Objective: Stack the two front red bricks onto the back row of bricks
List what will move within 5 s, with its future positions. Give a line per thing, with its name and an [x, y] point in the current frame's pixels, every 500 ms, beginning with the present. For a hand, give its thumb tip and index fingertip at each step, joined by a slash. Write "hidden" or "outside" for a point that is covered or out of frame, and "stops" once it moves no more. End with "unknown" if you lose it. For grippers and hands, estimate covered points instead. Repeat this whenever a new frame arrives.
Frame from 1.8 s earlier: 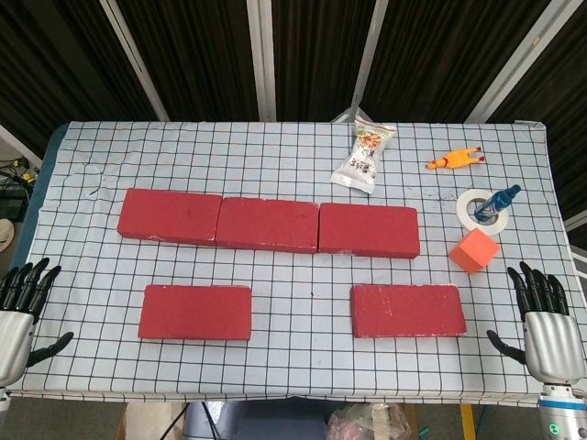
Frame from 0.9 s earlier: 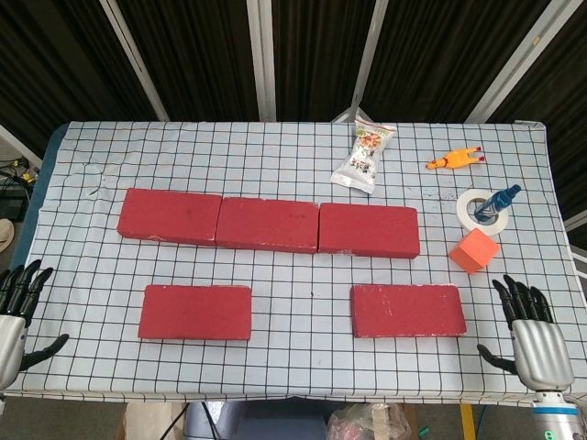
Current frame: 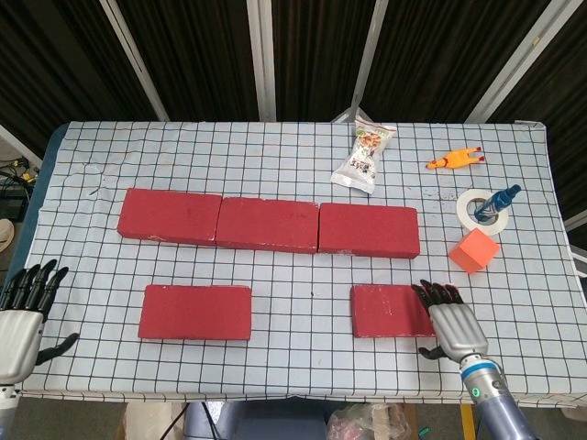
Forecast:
red brick: [407, 311] [407, 311] [407, 308] [405, 288] [384, 240] [344, 213] [323, 218] stops
left hand: [77, 335]/[67, 269] [76, 332]/[66, 266] [76, 332]/[67, 266] [76, 330]/[66, 264] [74, 326]/[63, 260] [70, 320]/[56, 254] [67, 317]/[51, 252] stops
right hand: [420, 349]/[413, 286] [402, 339]/[393, 280] [401, 336]/[393, 278] [398, 316]/[390, 258] [375, 267]/[369, 207] [335, 237]/[331, 180] [316, 239]/[310, 186] [315, 241]/[310, 188] stops

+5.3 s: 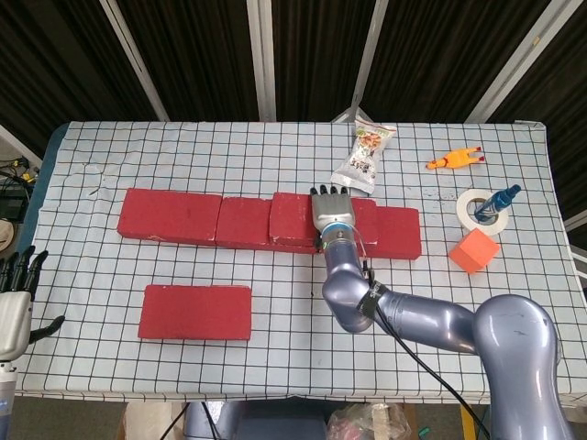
red brick: [196, 313] [196, 313] [196, 313] [196, 313] [196, 313] [196, 313] [196, 312] [197, 307] [194, 294] [197, 264] [200, 229]
left hand: [63, 317]/[47, 252] [65, 315]/[48, 250] [96, 324]/[88, 258] [127, 330]/[134, 263] [154, 342]/[178, 276] [178, 342]/[202, 280] [181, 340]/[203, 280] [182, 335]/[203, 277] [182, 323]/[199, 267] [179, 293]/[204, 234] [182, 254]/[206, 199]
right hand: [316, 244]/[313, 189] [332, 242]/[327, 179] [449, 261]/[467, 192] [502, 339]/[529, 274] [497, 346]/[524, 280] [496, 345]/[522, 280] [497, 345]/[524, 280] [499, 346]/[526, 280] [498, 346]/[525, 280] [500, 341]/[528, 278] [504, 336]/[534, 276]

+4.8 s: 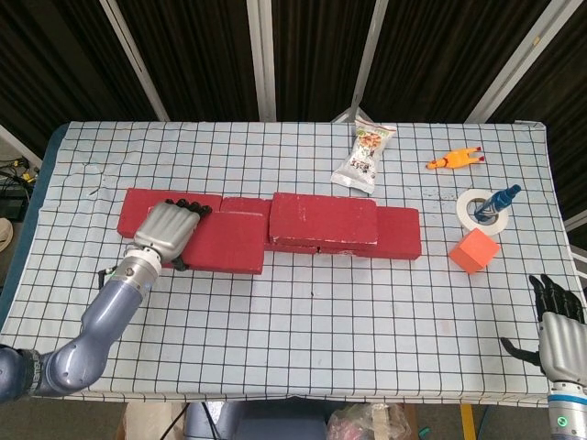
red brick: [203, 240] [197, 212] [201, 208] [211, 209] [215, 211] [218, 213] stops
left hand: [183, 268]/[209, 210] [179, 235]/[202, 181] [184, 230]/[206, 179] [195, 230]/[216, 180] [200, 232]/[220, 182] [202, 234]/[223, 183] [204, 233]/[225, 183] [205, 234]/[226, 184] [205, 235]/[227, 184] [207, 236]/[227, 184] [210, 237]/[230, 185]
right hand: [503, 338]/[531, 277] [506, 334]/[537, 274] [506, 333]/[537, 273] [508, 333]/[540, 273] [509, 332]/[541, 272] stops

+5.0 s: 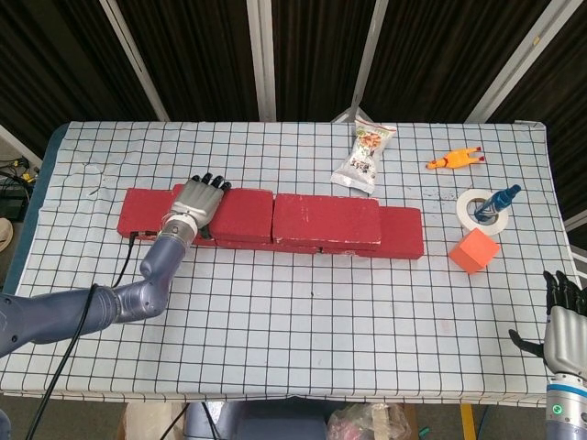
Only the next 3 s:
left hand: [210, 237]/[230, 185] [180, 237]/[201, 179] [134, 253]/[151, 195] [139, 261]/[157, 206] [150, 264]/[168, 210] [149, 267]/[165, 212] [130, 269]/[142, 211]
right hand: [511, 331]/[545, 272] [508, 331]/[541, 272] [506, 332]/[539, 273] [506, 332]/[539, 273] [507, 332]/[539, 273] [505, 332]/[537, 273] [499, 332]/[527, 273]

